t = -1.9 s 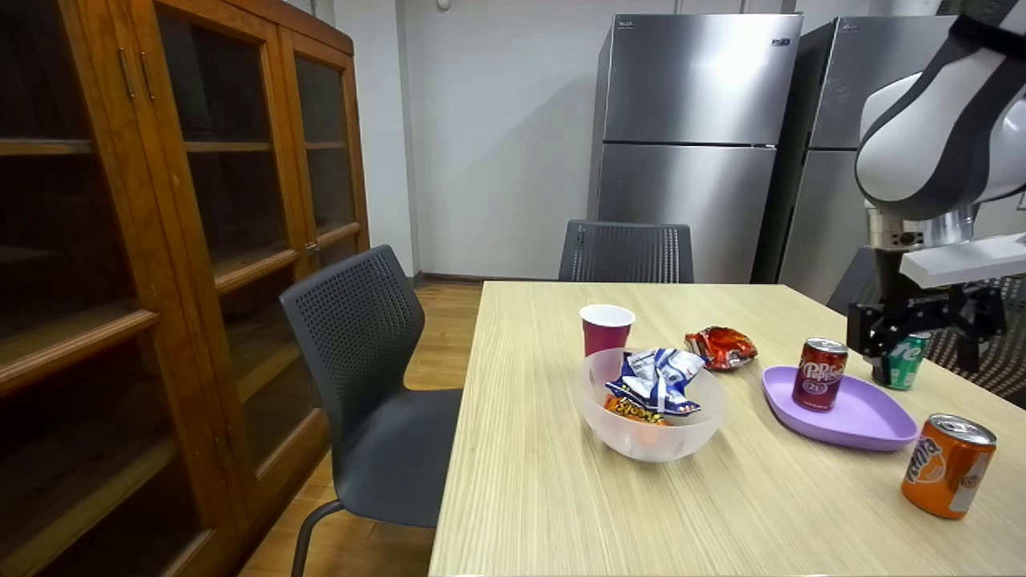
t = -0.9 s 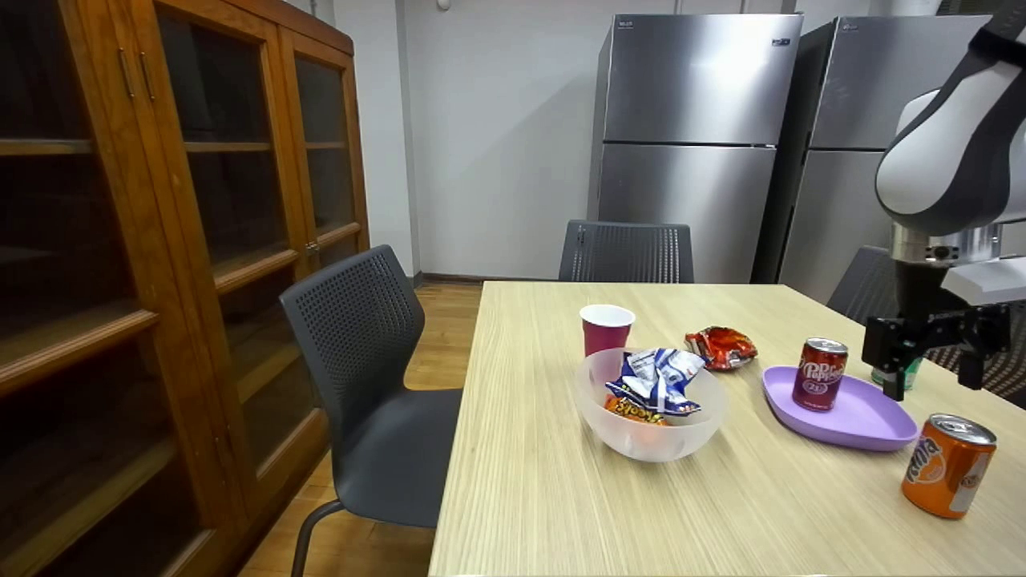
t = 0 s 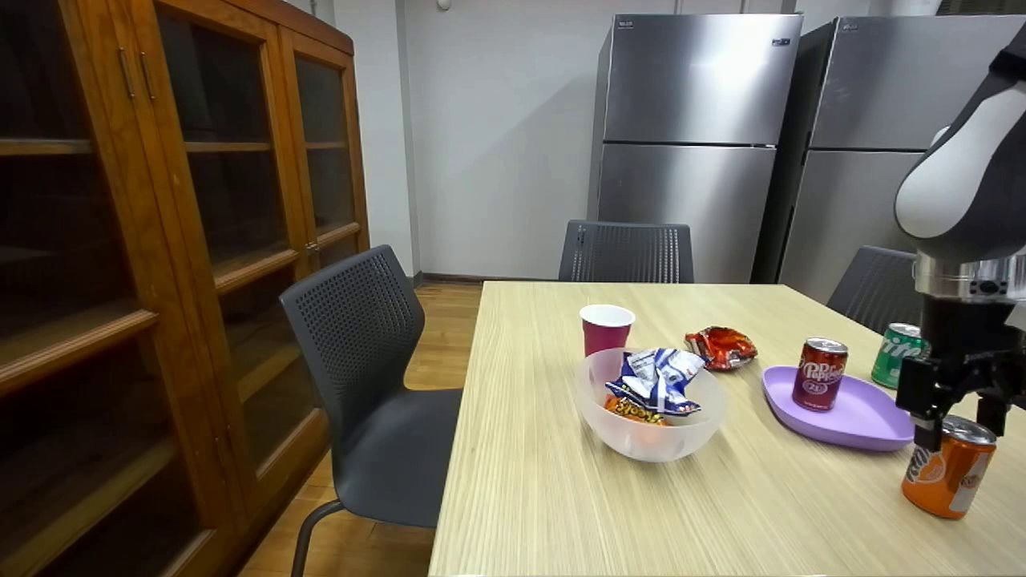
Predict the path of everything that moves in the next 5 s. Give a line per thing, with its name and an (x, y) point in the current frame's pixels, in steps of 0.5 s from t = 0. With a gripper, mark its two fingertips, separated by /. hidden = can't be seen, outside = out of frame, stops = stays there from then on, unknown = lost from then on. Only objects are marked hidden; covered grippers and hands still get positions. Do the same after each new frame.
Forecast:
orange Fanta can: (947, 466) (949, 466) (946, 441) (917, 415) (888, 388) (860, 364) (842, 374) (836, 385) (834, 392) stops
gripper: (984, 432)/(932, 448) (980, 445)/(945, 457) (976, 420)/(942, 431) (962, 385)/(927, 396) (918, 354)/(880, 363) (889, 349)/(850, 357) (871, 358)/(833, 366) (863, 373)/(826, 381) (865, 370)/(819, 381) (885, 339)/(829, 351) (945, 310)/(880, 320)

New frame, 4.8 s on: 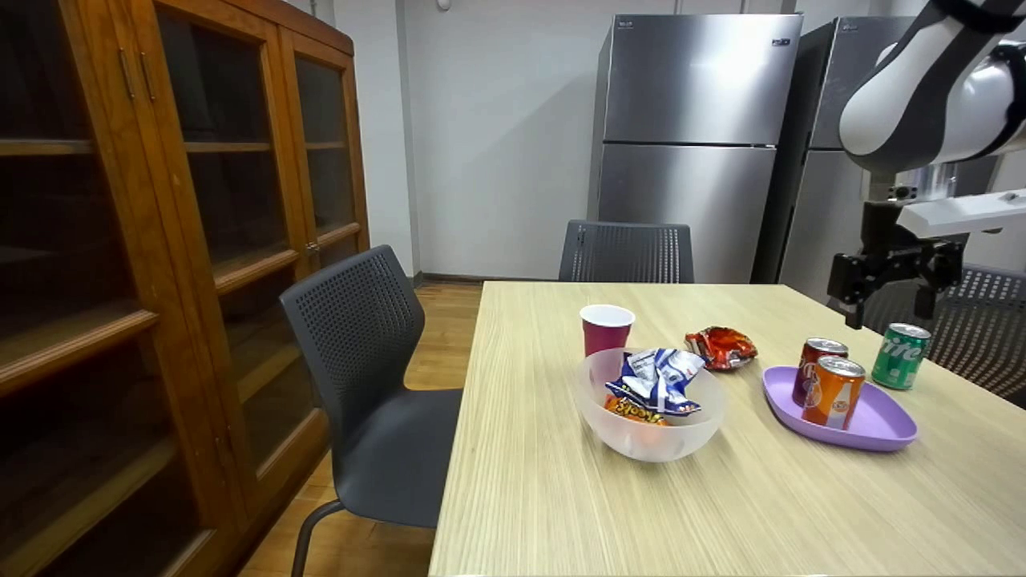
gripper: (918, 317)/(857, 329) (985, 311)/(914, 320) (1001, 315)/(928, 324) (998, 332)/(919, 331) (1001, 335)/(922, 331) (985, 333)/(907, 328) (978, 334)/(901, 327) (978, 338)/(902, 331) (970, 351)/(894, 343) (949, 348)/(879, 340) (941, 343)/(873, 336)

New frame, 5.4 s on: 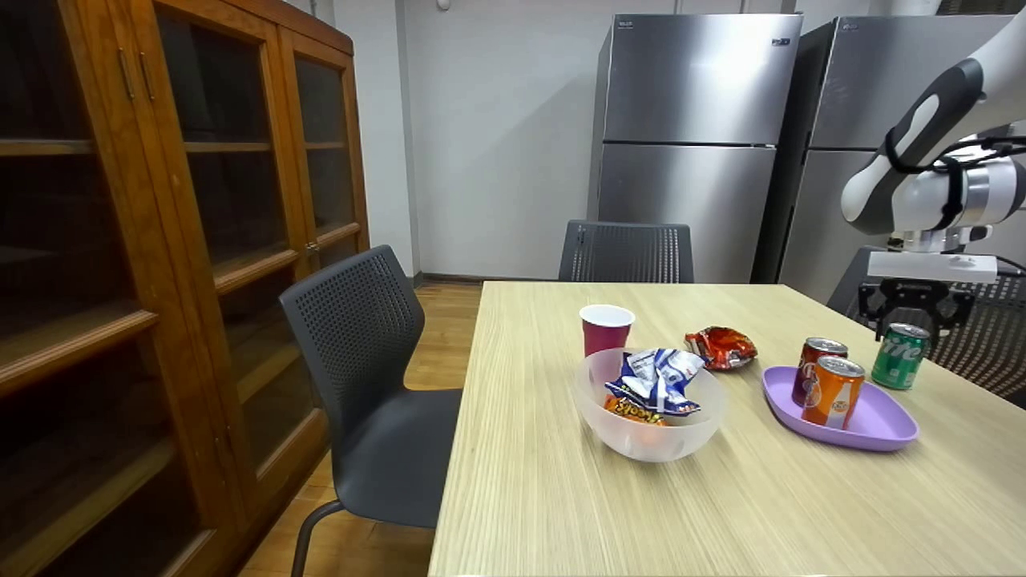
green 7UP can: (899, 356) (906, 353) (909, 344) (908, 338) (899, 345) (888, 355) (877, 365) (874, 378) (876, 383) stops
gripper: (933, 346)/(881, 341) (935, 343)/(890, 338) (940, 336)/(894, 331) (940, 329)/(893, 323) (933, 328)/(885, 321) (924, 342)/(875, 333) (910, 358)/(861, 347) (906, 370)/(857, 358) (908, 374)/(859, 362) (922, 364)/(851, 347) (932, 328)/(859, 314)

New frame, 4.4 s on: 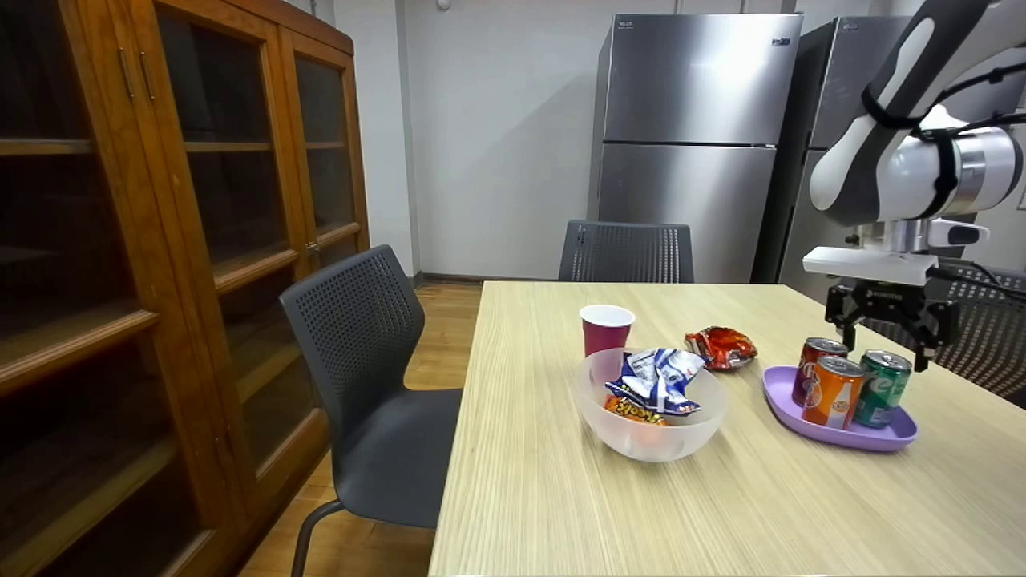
gripper: (919, 369)/(851, 353) (931, 334)/(858, 319) (921, 307)/(849, 296) (887, 288)/(819, 280) (852, 291)/(788, 285) (827, 298)/(766, 294) (797, 305)/(741, 300) (768, 317)/(716, 309) (755, 329)/(706, 319) (746, 334)/(700, 324) (732, 336)/(705, 331)

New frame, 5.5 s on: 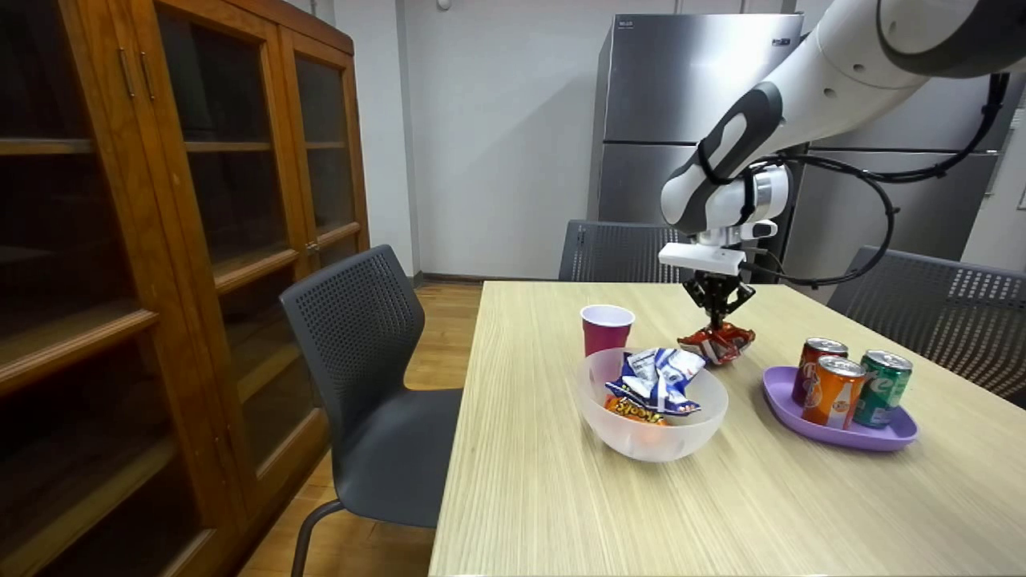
red chip bag: (717, 343) (722, 318) (735, 296) (746, 289) (743, 285) (725, 290) (697, 299) (669, 310) (644, 324) (629, 360) (635, 374)
gripper: (717, 329)/(717, 329) (722, 304)/(722, 304) (736, 281)/(736, 281) (747, 272)/(746, 272) (738, 266)/(738, 266) (716, 266)/(716, 267) (687, 281)/(686, 281) (660, 292)/(659, 292) (635, 307)/(635, 307) (622, 343)/(621, 343) (627, 359)/(627, 359)

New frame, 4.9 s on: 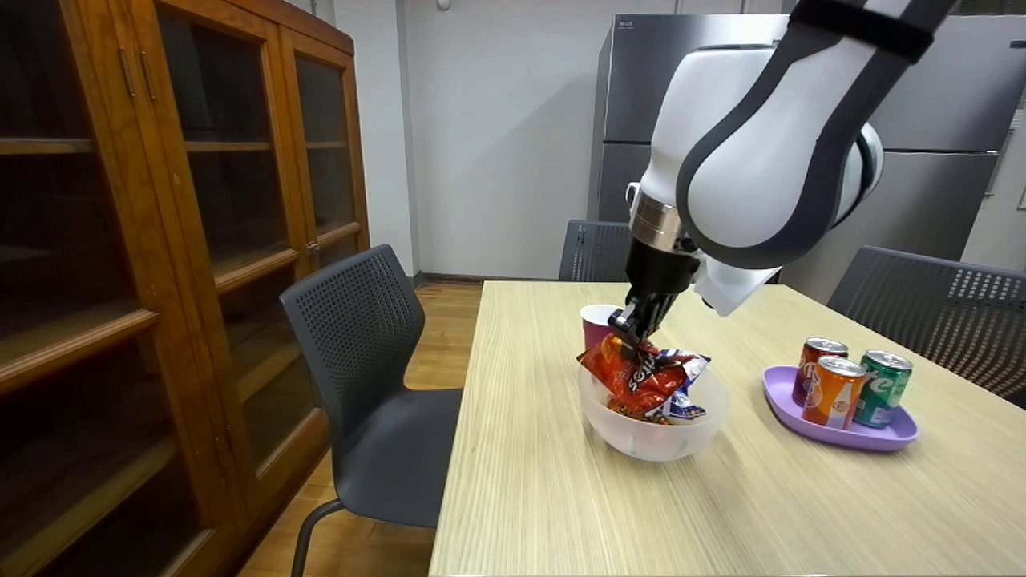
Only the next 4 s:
red chip bag: (635, 373) (635, 376) (635, 365) (635, 354) stops
gripper: (627, 356)/(627, 356) (624, 360)/(624, 360) (629, 350)/(619, 358) (641, 322)/(611, 347) (645, 303)/(610, 330) (659, 285)/(620, 306) (689, 269)/(645, 284) (699, 266)/(655, 279) (699, 266)/(655, 279)

